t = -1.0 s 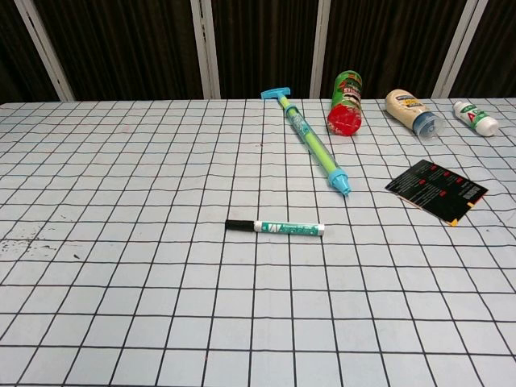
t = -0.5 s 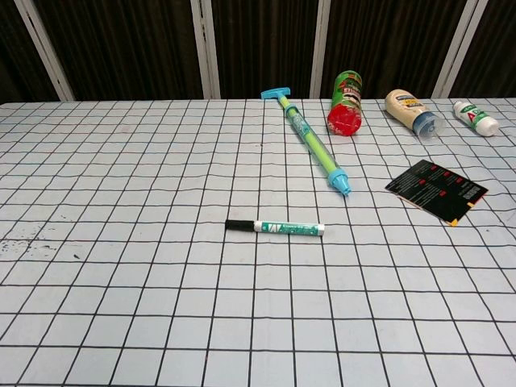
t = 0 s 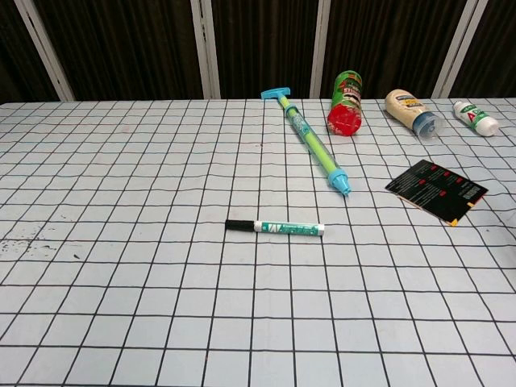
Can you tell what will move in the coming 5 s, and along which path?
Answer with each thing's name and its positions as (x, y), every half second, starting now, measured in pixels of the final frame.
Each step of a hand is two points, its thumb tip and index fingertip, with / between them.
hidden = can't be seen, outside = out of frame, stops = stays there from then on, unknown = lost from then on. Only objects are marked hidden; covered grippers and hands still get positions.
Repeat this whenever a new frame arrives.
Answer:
green and white marker: (281, 228) (281, 228) (281, 228) (281, 228) (281, 228) (281, 229) (277, 231) (270, 222) (268, 185) (271, 135) (215, 148)
black marker cap: (239, 225) (239, 225) (239, 225) (239, 225) (239, 226) (238, 229) (234, 231) (224, 222) (216, 181) (210, 131) (150, 147)
right robot hand: outside (430, 199)/(408, 140) (324, 230)/(314, 197) (305, 238)/(300, 214) (304, 239)/(302, 221) (302, 237)/(303, 221) (297, 239)/(301, 222) (292, 229)/(295, 212) (292, 195)/(298, 177) (299, 147)/(306, 127) (246, 161)/(254, 139)

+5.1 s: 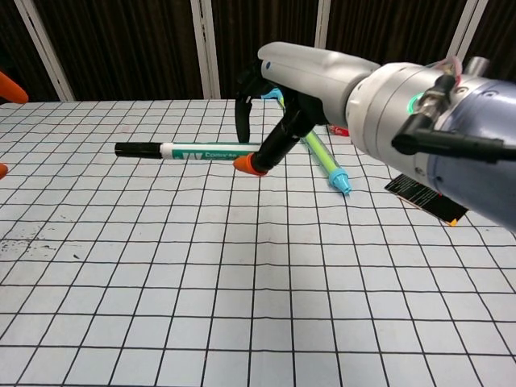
green and white marker: (204, 151) (184, 152) (179, 155) (179, 156) (184, 156) (182, 159) (182, 159) (225, 157) (293, 188) (304, 227) (304, 250)
black marker cap: (138, 150) (117, 152) (111, 153) (111, 156) (117, 156) (116, 157) (110, 156) (53, 148) (14, 171) (90, 217) (106, 197)
left robot hand: (5, 168)/(25, 99) (56, 177)/(72, 120) (93, 175)/(105, 131) (111, 169)/(117, 132) (119, 167)/(122, 137) (116, 168)/(118, 143) (110, 167)/(110, 143) (53, 161)/(52, 137) (13, 182)/(10, 162) (38, 192)/(44, 128) (31, 182)/(32, 75)
right robot hand: (235, 164)/(244, 141) (216, 164)/(225, 143) (212, 166)/(222, 144) (212, 168)/(221, 146) (216, 168)/(226, 147) (214, 171)/(223, 148) (214, 172)/(223, 150) (252, 168)/(261, 148) (314, 198)/(321, 181) (325, 220)/(327, 180) (381, 195)/(373, 122)

